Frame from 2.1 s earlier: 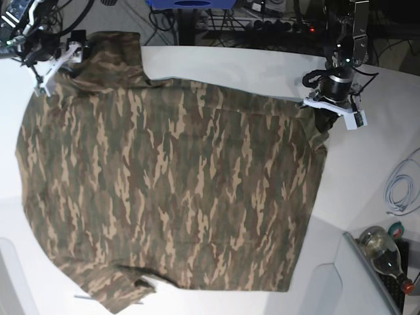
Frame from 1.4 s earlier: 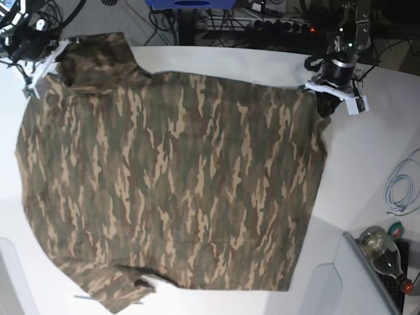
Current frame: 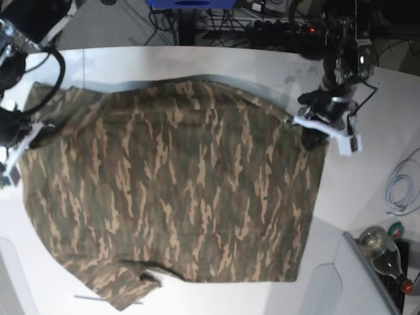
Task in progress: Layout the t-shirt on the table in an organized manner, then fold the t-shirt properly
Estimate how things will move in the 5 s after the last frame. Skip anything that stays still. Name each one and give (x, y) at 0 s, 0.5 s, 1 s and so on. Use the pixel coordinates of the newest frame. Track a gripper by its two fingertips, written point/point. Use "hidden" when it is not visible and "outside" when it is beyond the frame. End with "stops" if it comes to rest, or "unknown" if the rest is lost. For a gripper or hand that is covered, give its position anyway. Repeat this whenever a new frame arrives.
camouflage t-shirt: (167, 184) (167, 196) (167, 201) (168, 207) (168, 208) (168, 208) (168, 208) (168, 207) (172, 205) (178, 203) (179, 203)
robot's left gripper: (308, 146)/(307, 146) (314, 164)/(313, 165) (315, 176)/(314, 177) (314, 182)/(313, 183) (313, 185)/(312, 186) (343, 182)/(314, 202) (345, 127)/(322, 148) (325, 152)/(310, 164) (323, 152)/(322, 153) (331, 152)/(330, 152) (331, 152)/(330, 152)
robot's right gripper: (35, 147)/(35, 147) (83, 202)/(82, 202) (81, 224)/(80, 224) (69, 233)/(69, 232) (67, 237)/(54, 232) (52, 208)/(31, 203) (33, 153)/(21, 142) (48, 136)/(40, 125) (27, 160)/(9, 156) (46, 141)/(28, 140) (44, 142)/(32, 141)

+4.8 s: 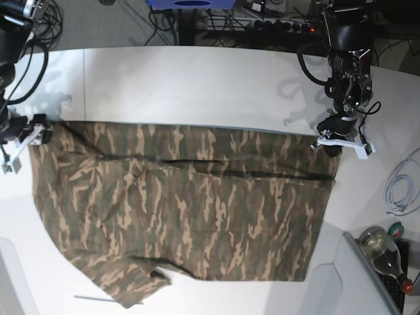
camouflage t-shirt: (179, 203) (179, 203) (180, 202) (180, 202) (180, 201) (182, 201) (179, 200) (172, 240) (159, 272) (165, 215) (162, 186)
robot's left gripper: (331, 152)/(330, 152) (331, 152)/(330, 152) (332, 152)/(331, 152) (332, 151)/(332, 152) (332, 150)/(332, 151) (333, 151)/(332, 151) (333, 150)/(332, 151) (337, 216)/(336, 216) outside (320, 169)/(319, 170) (317, 134)/(316, 134)
robot's right gripper: (47, 144)/(29, 143) (49, 141)/(38, 140) (41, 148)/(40, 148) (40, 150)/(39, 150) (46, 137)/(21, 125) (63, 140)/(48, 123) (55, 134)/(54, 134) (24, 204)/(23, 203) outside (18, 174)/(18, 174) (31, 122)/(31, 122)

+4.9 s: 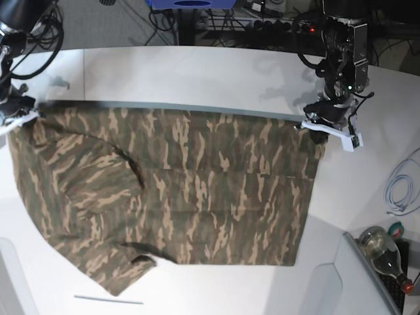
camouflage t-shirt: (161, 189) (166, 175) (169, 163) (170, 159) (171, 156) (171, 156) (171, 156) (171, 156) (171, 156) (172, 156) (178, 155)
robot's left gripper: (317, 139)/(316, 139) (322, 116)/(321, 116) (332, 96)/(331, 97) (332, 95)/(331, 95) (335, 91)/(330, 94) (396, 97)/(377, 114) (317, 149)/(317, 149) (312, 139)/(312, 139) stops
robot's right gripper: (29, 128)/(28, 128) (38, 105)/(37, 105) (40, 92)/(40, 92) (39, 87)/(38, 86) (42, 87)/(30, 82) (6, 103)/outside (13, 201)/outside (38, 185)/(17, 173) (29, 192)/(29, 192) (30, 181)/(29, 181) (61, 141)/(46, 137)

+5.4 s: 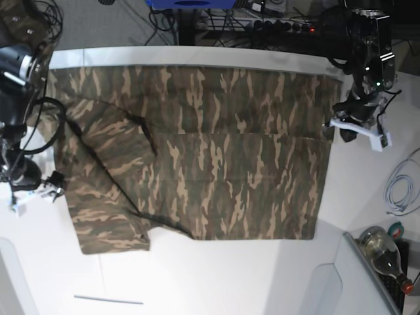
camouflage t-shirt: (182, 154) (182, 154) (182, 154) (181, 153) (181, 152) (181, 149) (181, 147) stops
robot's left gripper: (344, 138)/(344, 138) (356, 134)/(356, 134) (358, 129)/(358, 129) (362, 151)/(362, 151) (352, 181)/(329, 190) (320, 181)/(315, 183) (308, 180)/(307, 180) (329, 156)/(328, 156) (369, 162)/(346, 173) (337, 184)/(315, 191) (320, 191)/(316, 192)
robot's right gripper: (60, 195)/(40, 183) (72, 189)/(60, 181) (65, 192)/(57, 187) (58, 190)/(57, 190) (52, 203)/(51, 203) (52, 197)/(52, 197) (52, 197)/(52, 197) (52, 197)/(52, 197) (52, 197)/(52, 197) (53, 198)/(52, 198) (55, 195)/(54, 195)

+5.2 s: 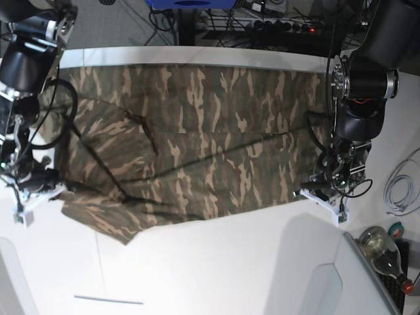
camouflage t-shirt: (180, 144) (181, 155) (175, 158) (174, 140) (170, 127) (169, 123) (170, 121) stops
robot's left gripper: (318, 195)/(317, 196) (318, 242)/(317, 243) (310, 247)/(308, 248) (330, 202)/(328, 202) (327, 154)/(325, 154) (330, 145)/(328, 145) (328, 135)/(326, 136) (346, 143)/(325, 146) (398, 120)/(375, 132) (408, 100)/(387, 112) (407, 99)/(385, 111)
robot's right gripper: (55, 199)/(55, 199) (42, 243)/(41, 243) (38, 226)/(38, 226) (32, 189)/(31, 189) (28, 148)/(28, 148) (35, 135)/(35, 135) (37, 125)/(37, 125) (37, 146)/(17, 142) (75, 198)/(58, 194) (83, 191)/(70, 189) (76, 194)/(75, 194)

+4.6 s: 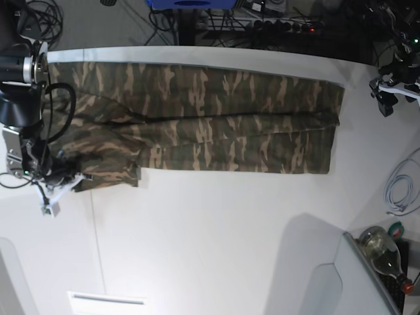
camouflage t-shirt: (171, 119) (172, 118) (174, 117) (175, 117) (175, 117) (175, 117) (175, 117) (174, 117) (174, 117) (211, 126) (193, 119)
robot's left gripper: (407, 100)/(386, 112) (407, 100)/(385, 112) (397, 114)/(373, 122) (385, 123)/(361, 131) (385, 120)/(361, 128) (381, 129)/(354, 133) (346, 125)/(322, 126) (332, 131)/(310, 132) (315, 128)/(314, 128) (343, 155)/(340, 155) (257, 132)/(254, 131)
robot's right gripper: (77, 188)/(77, 188) (75, 191)/(74, 191) (97, 121)/(96, 121) (103, 104)/(102, 104) (112, 125)/(92, 128) (110, 124)/(100, 125) (113, 121)/(93, 123) (114, 121)/(94, 123) (113, 121)/(92, 123) (108, 118)/(88, 120) (93, 121)/(73, 122)

